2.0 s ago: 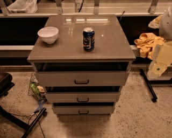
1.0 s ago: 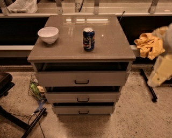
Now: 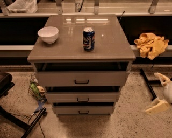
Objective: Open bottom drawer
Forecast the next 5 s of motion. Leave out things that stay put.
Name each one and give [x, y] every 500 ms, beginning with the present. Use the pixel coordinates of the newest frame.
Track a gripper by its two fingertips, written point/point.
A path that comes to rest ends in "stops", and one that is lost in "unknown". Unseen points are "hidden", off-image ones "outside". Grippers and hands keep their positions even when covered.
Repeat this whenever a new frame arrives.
robot gripper with yellow fingers: [154, 74]/[144, 112] [151, 76]/[143, 115] [144, 81]/[135, 118] [129, 93]/[120, 127] [117, 103]/[109, 134] [109, 110]/[103, 137] [107, 110]/[101, 137] [104, 110]/[97, 135] [103, 108]/[96, 132] [102, 106]/[94, 128] [101, 104]/[93, 124]

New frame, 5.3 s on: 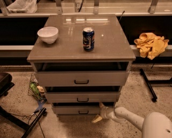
grey drawer with black handle: [83, 108] [83, 108] [83, 108] [83, 108] [83, 109] [83, 110] [83, 111] [83, 113] [83, 113] [83, 113] [83, 114]
robot gripper with yellow fingers: [100, 102]/[92, 122] [100, 103]/[93, 122] [99, 103]/[92, 122] [96, 103]/[92, 119] [94, 105]/[92, 114] [93, 108]/[91, 114] [93, 110]/[92, 115] [94, 112]/[94, 117] [95, 113]/[95, 117] [95, 114]/[95, 118] [96, 116]/[96, 120]

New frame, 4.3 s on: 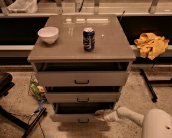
grey drawer with black handle: [83, 113] [83, 114] [83, 115] [83, 116] stops
robot gripper with yellow fingers: [95, 113]/[95, 117] [96, 115]/[96, 120] [97, 117]/[97, 122] [99, 119]/[99, 124] [103, 124]/[103, 127] [107, 122]/[106, 124] [110, 119]/[109, 121] [105, 115]/[105, 117] [101, 113]/[101, 115] [99, 113]/[99, 116] [97, 114]/[96, 116]

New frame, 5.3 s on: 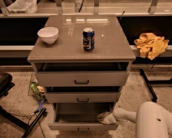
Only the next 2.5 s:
grey drawer with black handle: [83, 117] [83, 122] [83, 127] stops
robot gripper with yellow fingers: [98, 117]/[98, 119] [100, 125]/[100, 127] [103, 132]/[104, 135] [103, 132]/[103, 135] stops

